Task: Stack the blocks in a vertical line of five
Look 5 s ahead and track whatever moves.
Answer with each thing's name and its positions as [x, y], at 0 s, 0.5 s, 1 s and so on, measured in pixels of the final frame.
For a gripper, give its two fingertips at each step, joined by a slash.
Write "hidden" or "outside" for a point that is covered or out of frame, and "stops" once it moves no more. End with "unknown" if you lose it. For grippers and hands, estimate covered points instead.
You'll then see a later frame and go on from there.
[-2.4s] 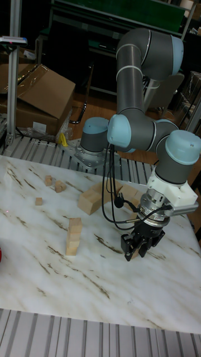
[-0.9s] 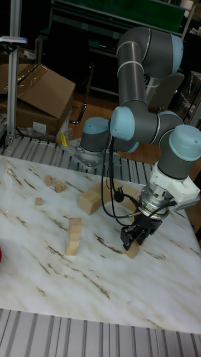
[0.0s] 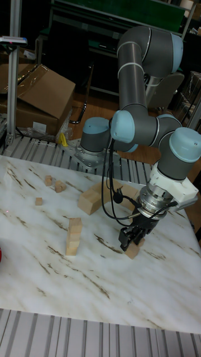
wooden cube: [132, 251] [132, 251] [132, 251] [132, 251] [127, 240] [121, 229] [115, 222] [108, 220] [102, 219] [95, 218] [87, 216]
black two-finger gripper: [124, 250]/[137, 244] [126, 251]/[137, 245] [127, 253]/[138, 246] [127, 253]/[137, 246] [121, 241]/[132, 235] [115, 230]/[127, 224] [109, 223]/[121, 218] [102, 220]/[114, 217] [95, 219]/[108, 216] [88, 217]/[102, 216] [80, 216]/[94, 214]

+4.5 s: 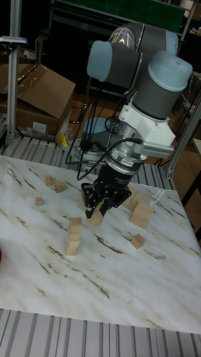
wooden cube: [95, 218] [87, 216] [83, 216] [82, 217] [80, 217] [80, 218] [80, 219] [80, 220] [79, 218] stops
black two-finger gripper: [88, 217]/[102, 216] [80, 216]/[94, 214] [76, 216]/[90, 214] [75, 216]/[89, 215] [73, 217]/[88, 216] [73, 218]/[88, 216] [73, 219]/[88, 217] [73, 219]/[87, 217] [72, 218]/[86, 216] stops

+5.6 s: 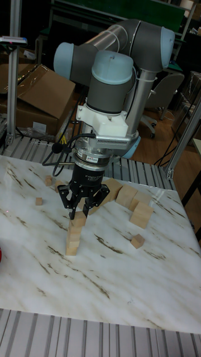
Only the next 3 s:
black two-finger gripper: [72, 219]/[86, 217] [71, 218]/[85, 216] [70, 218]/[84, 215] [70, 218]/[84, 216] [69, 218]/[84, 216] [64, 217]/[82, 214] [59, 216]/[81, 211]

